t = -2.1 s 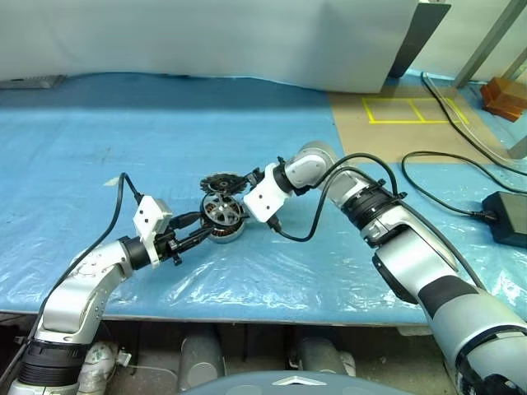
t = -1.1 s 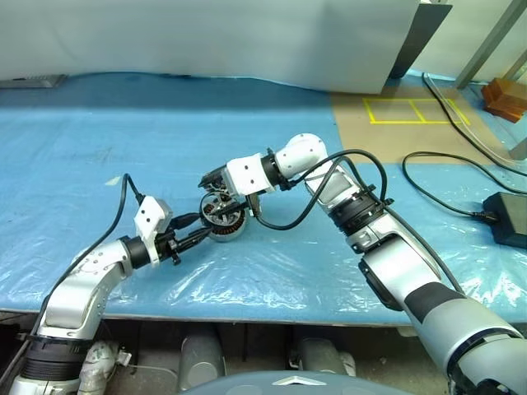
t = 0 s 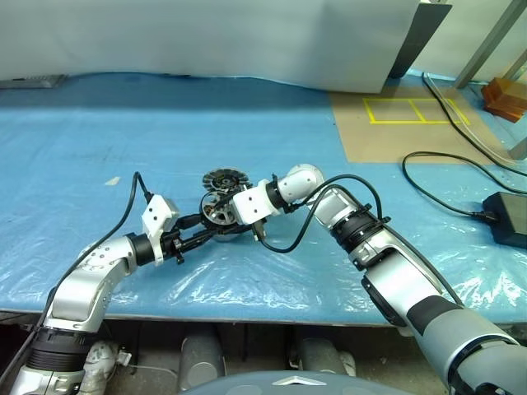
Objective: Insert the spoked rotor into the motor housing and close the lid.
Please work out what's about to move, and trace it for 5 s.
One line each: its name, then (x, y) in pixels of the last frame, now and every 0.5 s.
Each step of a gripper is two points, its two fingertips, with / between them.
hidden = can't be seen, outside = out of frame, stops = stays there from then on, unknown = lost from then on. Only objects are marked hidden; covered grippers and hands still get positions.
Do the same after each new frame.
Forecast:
left gripper: (206, 216)/(218, 230) (205, 216)/(217, 230) (204, 216)/(217, 230) (203, 216)/(215, 230) (197, 212)/(208, 226) (191, 206)/(202, 220) (185, 200)/(196, 213) (189, 205)/(199, 219) (191, 204)/(201, 218) (193, 205)/(203, 218) (195, 203)/(205, 217)
right gripper: (213, 207)/(222, 232) (221, 205)/(219, 225) (233, 195)/(226, 220) (226, 201)/(224, 207) (219, 201)/(218, 207) (211, 202)/(211, 207) (203, 202)/(203, 207) (212, 203)/(213, 207) (224, 198)/(225, 203) (247, 179)/(249, 181) (212, 163)/(214, 166)

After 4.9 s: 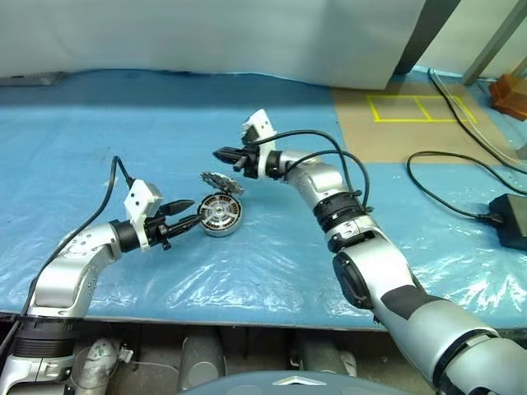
round grey hinged lid: (222, 183) (217, 207) (217, 211) (216, 211) (216, 211) (217, 211) (217, 211) (218, 211) (220, 211) stops
left gripper: (195, 202)/(205, 216) (194, 208)/(203, 222) (194, 208)/(205, 221) (194, 207)/(205, 220) (193, 207)/(204, 220) (192, 207)/(203, 219) (193, 206)/(204, 218) (198, 209)/(205, 215) (202, 211)/(206, 213) stops
right gripper: (212, 152)/(214, 156) (212, 205)/(212, 209) (206, 186)/(202, 195) (211, 163)/(202, 184) (216, 188)/(206, 221) (212, 194)/(206, 221) (212, 194)/(206, 221) (214, 194)/(206, 221) (217, 193)/(209, 220) (227, 187)/(216, 213) (227, 206)/(226, 219)

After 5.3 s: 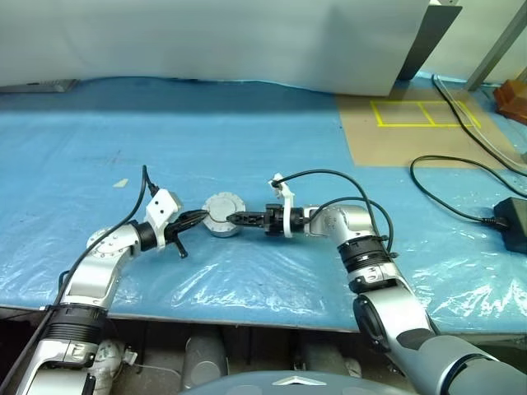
round grey motor housing: (224, 216) (222, 213) (223, 209) (218, 193) (211, 171) (203, 155) (203, 159) (209, 157) (214, 153) (145, 148) (117, 161)
round grey hinged lid: (224, 211) (220, 209) (221, 207) (217, 190) (210, 167) (203, 151) (203, 155) (208, 154) (213, 150) (144, 144) (116, 157)
left gripper: (206, 211)/(209, 213) (203, 213)/(207, 215) (203, 202)/(207, 205) (181, 184)/(180, 191) (176, 169)/(175, 181) (198, 155)/(198, 179) (217, 142)/(211, 169) (221, 141)/(216, 167) (226, 137)/(221, 163) (155, 133)/(151, 152) (126, 144)/(123, 160)
right gripper: (226, 218)/(232, 223) (228, 204)/(234, 212) (232, 206)/(238, 214) (232, 191)/(237, 201) (228, 169)/(234, 180) (223, 152)/(230, 166) (223, 156)/(230, 169) (227, 154)/(234, 166) (231, 151)/(236, 165) (221, 152)/(226, 165) (218, 154)/(223, 166)

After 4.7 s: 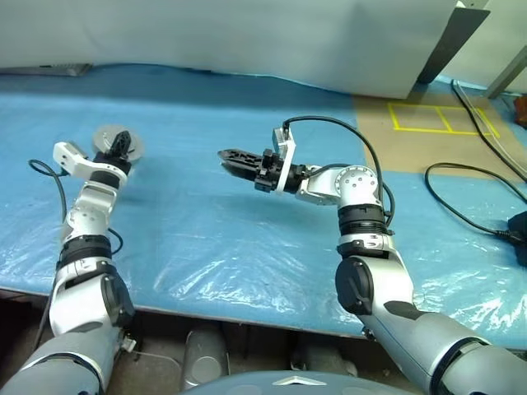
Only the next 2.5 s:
round grey motor housing: (118, 146) (116, 171) (110, 178) hidden (104, 180) (100, 183)
round grey hinged lid: (117, 142) (115, 167) (107, 172) hidden (100, 174) (97, 177)
left gripper: (126, 132)/(124, 147) (126, 153)/(123, 169) (35, 179)/(33, 192) (182, 81)/(181, 92) (236, 144)/(262, 151) (231, 135)/(259, 146)
right gripper: (217, 152)/(221, 165) (219, 156)/(224, 166) (219, 152)/(223, 163) (250, 131)/(254, 138) (288, 139)/(291, 151) (292, 135)/(280, 133)

